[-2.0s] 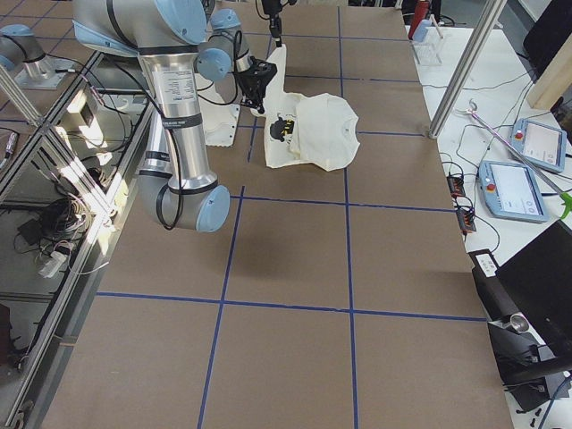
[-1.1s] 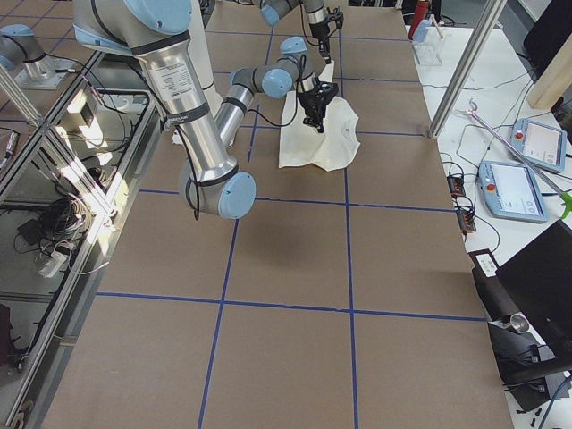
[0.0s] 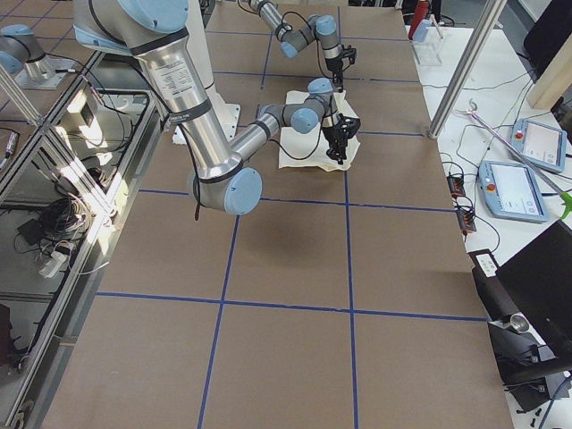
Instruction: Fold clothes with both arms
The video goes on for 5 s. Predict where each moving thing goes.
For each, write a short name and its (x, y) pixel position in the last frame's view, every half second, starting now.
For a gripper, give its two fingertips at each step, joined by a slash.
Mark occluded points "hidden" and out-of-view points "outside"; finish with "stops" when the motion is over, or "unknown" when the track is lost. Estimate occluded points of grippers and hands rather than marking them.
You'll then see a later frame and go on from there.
robot's left gripper: (341, 92)/(341, 93) (333, 80)/(328, 87) (304, 81)/(299, 88) (288, 93)/(286, 96) (288, 93)/(285, 97) (288, 94)/(286, 97) (291, 93)/(288, 96) (291, 94)/(289, 97) (290, 96)/(289, 98) (296, 93)/(296, 93) (326, 82)/(326, 82)
robot's right gripper: (343, 161)/(342, 163) (344, 151)/(338, 166) stops

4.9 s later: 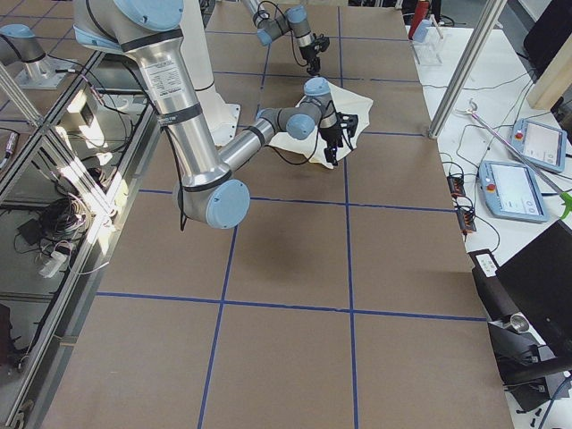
cream T-shirt: (321, 122) (335, 121) (348, 119) (356, 118) (356, 118) (356, 118) (356, 118) (356, 118) (353, 120) (343, 126) (329, 133)
robot's left gripper: (320, 83)/(320, 83) (363, 85)/(363, 85) (387, 87)/(387, 88) (382, 75)/(378, 83) (377, 70)/(372, 80) (376, 70)/(371, 80) (376, 70)/(371, 80) (375, 71)/(370, 81) (375, 71)/(370, 81) (374, 73)/(369, 82) (369, 78)/(364, 87)
robot's right gripper: (341, 148)/(336, 165) (341, 148)/(336, 164) (340, 142)/(334, 159) (337, 131)/(331, 148) (335, 126)/(328, 140) (330, 132)/(324, 143) (328, 136)/(323, 146) (327, 141)/(325, 143) (326, 141)/(325, 142) (310, 147)/(310, 148) (293, 150)/(292, 151)

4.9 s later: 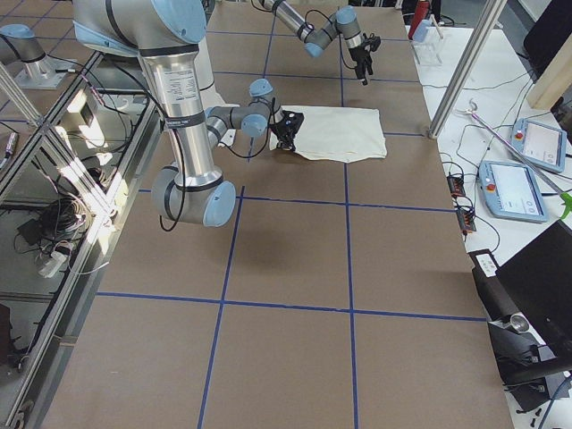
robot's left gripper: (371, 76)/(365, 86) (348, 84)/(344, 90) (302, 90)/(301, 92) (277, 105)/(278, 107) (272, 108)/(274, 110) stops
robot's right gripper: (294, 150)/(294, 151) (291, 140)/(287, 150) (289, 128)/(282, 147) (289, 128)/(282, 147) (289, 128)/(282, 147) (290, 128)/(282, 147) (290, 128)/(282, 147) (290, 128)/(282, 147) (290, 129)/(282, 147) (290, 129)/(282, 146) (291, 136)/(283, 147)

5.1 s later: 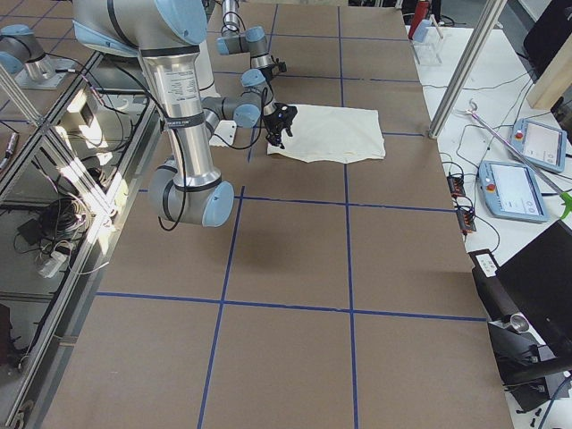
cream T-shirt: (326, 133) (326, 133) (326, 133) (326, 133) (326, 133) (326, 133) (326, 133) (325, 131) (322, 128) (319, 128) (316, 128)
robot's left gripper: (273, 111)/(273, 111) (273, 111)/(273, 111) (273, 111)/(273, 111) (273, 110)/(273, 110) (273, 110)/(273, 110) (273, 109)/(273, 109) (273, 109)/(273, 109) (273, 109)/(273, 109) (270, 98)/(270, 98) (262, 73)/(262, 73) (272, 74)/(272, 75)
robot's right gripper: (291, 137)/(283, 149) (291, 147)/(284, 158) (291, 148)/(285, 157) (291, 148)/(286, 156) (290, 152)/(288, 155) (291, 151)/(286, 157) (290, 151)/(286, 157) (288, 152)/(288, 153) (288, 143)/(288, 143) (269, 125)/(269, 125) (279, 129)/(278, 130)

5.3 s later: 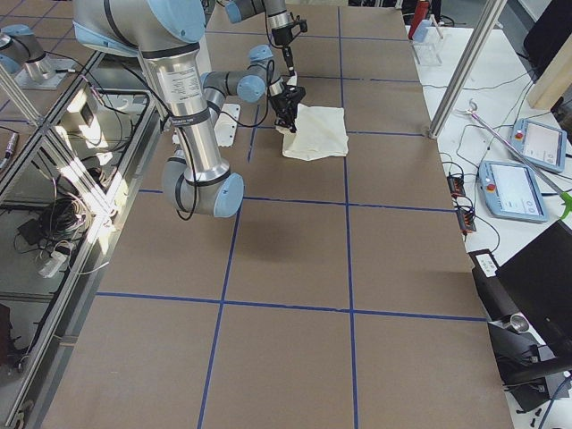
robot's left gripper: (294, 77)/(294, 77) (315, 82)/(315, 82) (326, 92)/(326, 92) (333, 98)/(333, 98) (340, 104)/(340, 104) (345, 98)/(345, 103) (351, 84)/(348, 92) stops
robot's right gripper: (296, 133)/(295, 133) (315, 142)/(315, 143) (325, 148)/(324, 148) (325, 151)/(325, 151) (325, 152)/(325, 152) (330, 145)/(326, 152) (328, 123)/(322, 138) (323, 130)/(319, 144) (326, 136)/(323, 148) (331, 142)/(331, 145) (335, 146)/(334, 147)

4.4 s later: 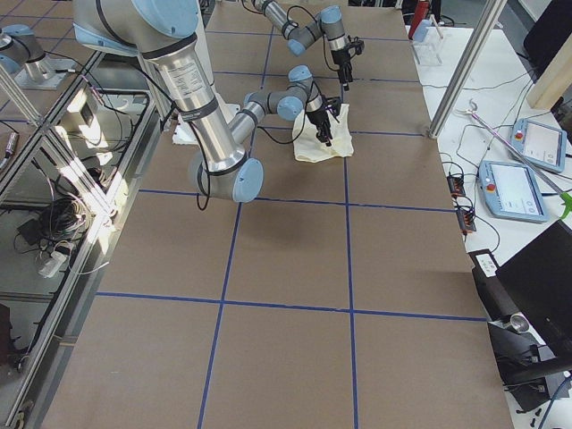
robot's left gripper: (351, 84)/(347, 92) (350, 84)/(346, 92) (350, 84)/(346, 92) (346, 87)/(342, 94) (325, 99)/(318, 101) (319, 103)/(313, 101) (320, 106)/(318, 103) (311, 111)/(308, 107) (306, 110)/(303, 104) (300, 110)/(297, 104) (290, 106)/(285, 100)
robot's right gripper: (331, 141)/(330, 146) (333, 145)/(332, 145) (342, 151)/(341, 152) (352, 139)/(350, 151) (361, 132)/(360, 149) (361, 133)/(360, 150) (360, 134)/(359, 151) stops

